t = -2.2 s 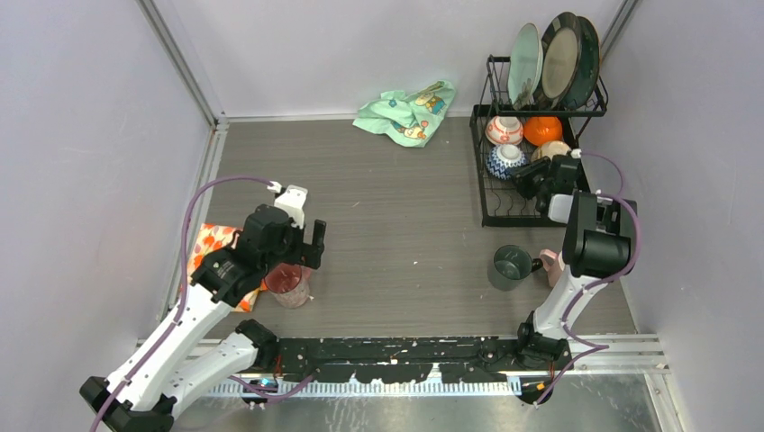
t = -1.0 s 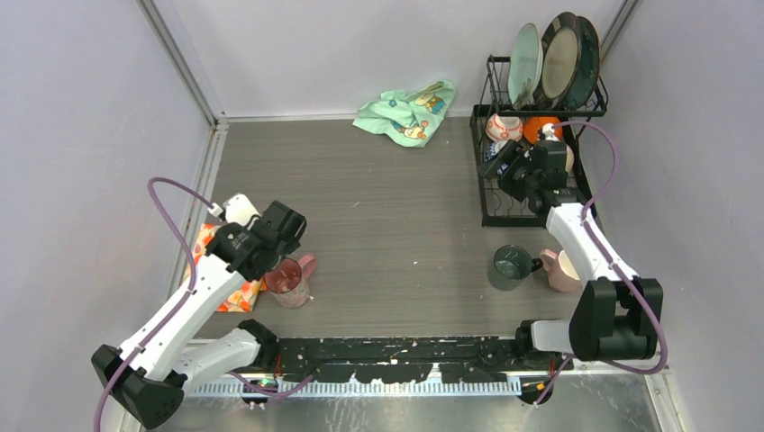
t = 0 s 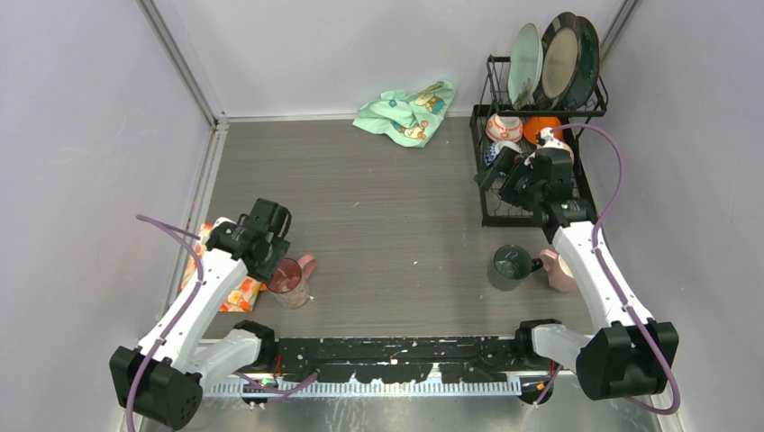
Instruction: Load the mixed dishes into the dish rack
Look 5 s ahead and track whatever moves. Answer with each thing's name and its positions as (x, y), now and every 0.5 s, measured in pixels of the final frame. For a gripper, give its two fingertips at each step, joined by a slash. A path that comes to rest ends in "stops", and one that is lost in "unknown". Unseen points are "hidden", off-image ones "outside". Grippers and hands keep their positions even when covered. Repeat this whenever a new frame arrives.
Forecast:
pink patterned mug: (290, 283) (290, 283) (282, 288) (285, 278) (308, 245) (335, 210) (340, 198) (342, 189) stops
left gripper: (273, 272)/(259, 264) (278, 276)/(265, 268) (275, 279)/(266, 276) (279, 274)/(273, 269) (307, 238)/(301, 243) (333, 213)/(328, 217) (337, 205)/(332, 209) (338, 198)/(333, 203) (335, 193)/(331, 198) stops
right gripper: (476, 181)/(505, 199) (474, 184)/(501, 200) (483, 190)/(507, 205) (463, 186)/(492, 204) (429, 193)/(457, 207) (378, 217)/(396, 228) (359, 217)/(374, 229) (343, 214)/(357, 227) (336, 214)/(344, 224) (331, 215)/(336, 224) (331, 217)/(335, 226)

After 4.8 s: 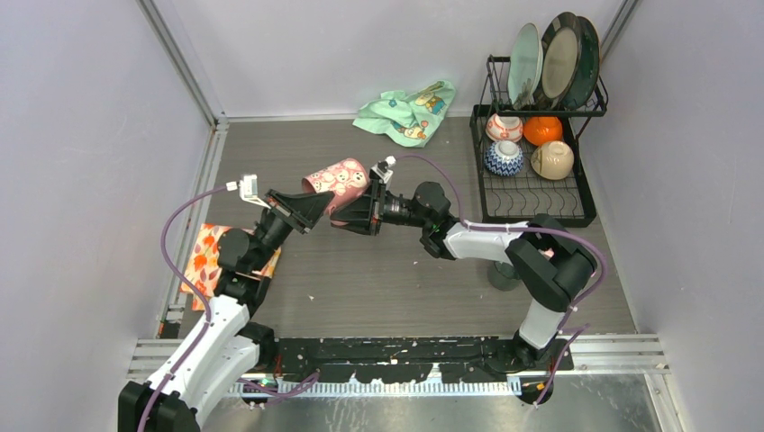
pink patterned mug: (337, 185) (340, 189) (343, 193) (341, 193) (341, 197) (390, 186) (440, 175) (491, 166) (539, 163) (556, 172) (566, 177)
left gripper: (333, 192)/(330, 197) (335, 194)/(331, 199) (337, 196)/(332, 202) (337, 193)/(332, 199) (336, 197)/(331, 203) (334, 207)/(320, 202) (332, 217)/(308, 201) (330, 227)/(302, 204) (327, 234)/(305, 214) (324, 236)/(303, 218) (322, 236)/(302, 220)
right gripper: (330, 216)/(334, 224) (333, 220)/(338, 228) (337, 224)/(341, 233) (334, 220)/(340, 229) (333, 223)/(340, 231) (377, 213)/(384, 221) (423, 202)/(429, 210) (470, 194)/(476, 202) (517, 192)/(523, 199) (534, 194)/(540, 201) (544, 195)/(550, 202)

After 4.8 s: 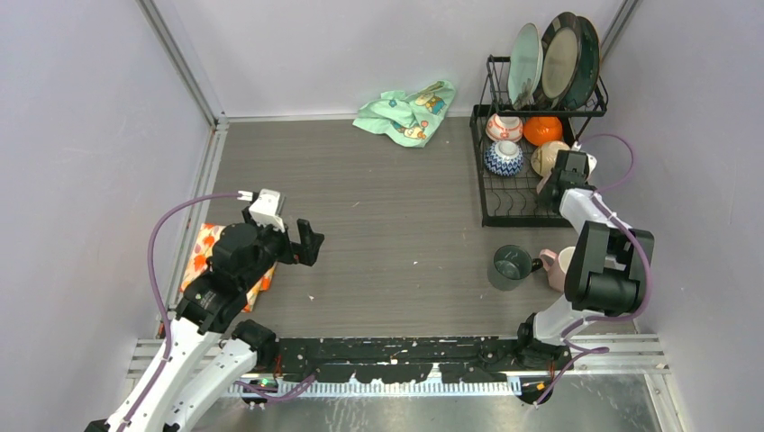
dark green mug: (511, 266) (511, 266) (511, 266) (511, 266) (511, 266) (511, 266) (511, 266) (511, 266) (512, 265) (494, 262) (463, 258)
right gripper: (543, 195)/(549, 202) (544, 195)/(552, 202) (542, 196)/(556, 205) (543, 191)/(560, 202) (535, 197)/(555, 215) (524, 207)/(548, 231) (497, 217)/(522, 245) (500, 229)/(525, 256) (502, 240)/(518, 256) (484, 242)/(496, 253) (453, 238)/(464, 248)

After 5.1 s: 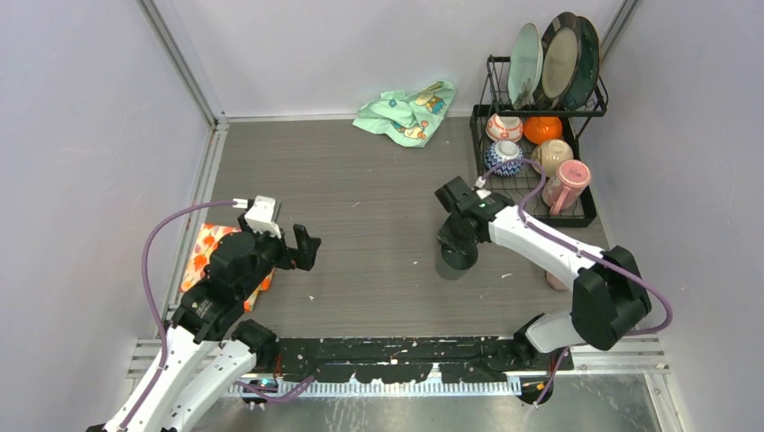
dark green mug: (455, 257) (424, 246) (417, 243) (417, 243) (417, 243) (417, 243) (417, 243) (414, 246) (384, 227) (380, 219) (379, 218)
left gripper: (320, 240)/(298, 226) (319, 239)/(299, 223) (331, 238)/(310, 213) (352, 236)/(334, 205) (373, 235)/(362, 201) (394, 233)/(390, 196) (408, 241)/(407, 202) (402, 240)/(397, 235) (376, 227)/(372, 218) (373, 222)/(365, 205) (372, 221)/(365, 202)
right gripper: (444, 237)/(455, 247) (411, 227)/(423, 236) (403, 211)/(426, 228) (412, 207)/(440, 229) (425, 212)/(453, 235) (438, 217)/(466, 241) (444, 220)/(469, 243) (444, 220)/(469, 243) (445, 197)/(476, 218) (413, 209)/(423, 222) (399, 225)/(409, 238)

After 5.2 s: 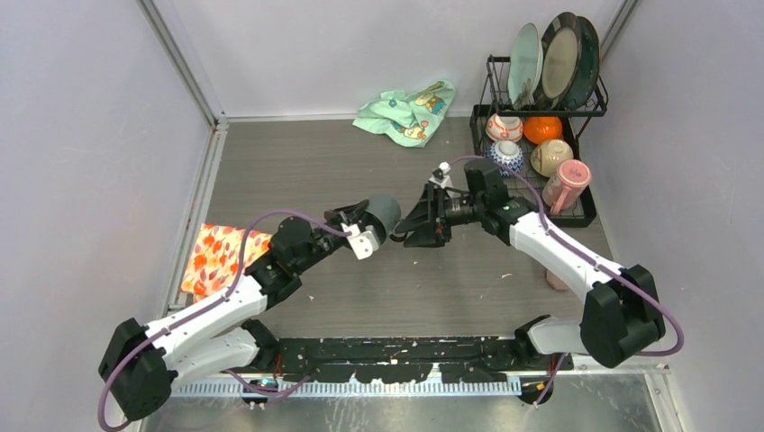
dark green mug: (377, 218) (374, 220) (374, 214) (374, 209) (383, 201) (394, 192) (420, 187) (461, 183) (497, 176) (516, 178) (527, 182)
left gripper: (370, 220)/(364, 202) (367, 221)/(362, 202) (368, 221)/(361, 198) (369, 221)/(361, 194) (363, 219)/(336, 187) (355, 216)/(304, 178) (346, 212)/(322, 183) (338, 226)/(333, 199) (332, 234)/(335, 210) stops
right gripper: (393, 233)/(405, 245) (384, 233)/(390, 243) (381, 231)/(386, 241) (377, 229)/(381, 238) (382, 220)/(386, 228) (389, 209)/(394, 216) (410, 208)/(416, 216) (448, 207)/(455, 215) (482, 202)/(490, 209) (502, 201)/(510, 208) (513, 202)/(521, 208)

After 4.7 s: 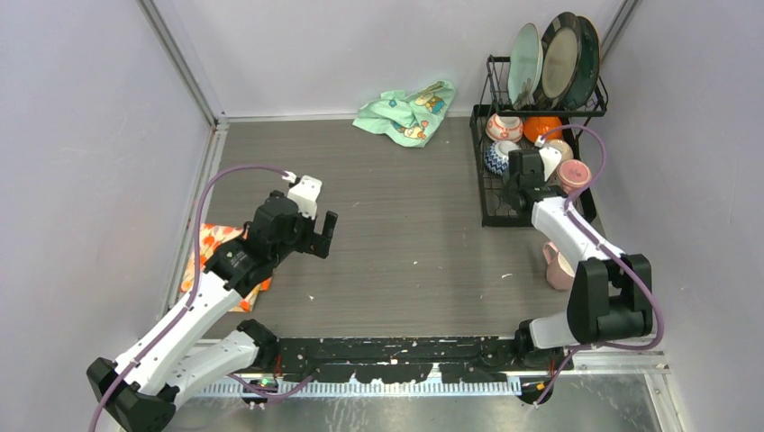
right gripper: (507, 202)/(516, 208) (516, 202)/(524, 208) (522, 201)/(530, 207) (523, 199)/(532, 205) (526, 197)/(539, 204) (526, 196)/(541, 204) (527, 193)/(544, 203) (530, 184)/(551, 204) (540, 187)/(562, 219) (549, 207)/(567, 241) (553, 223)/(568, 252)

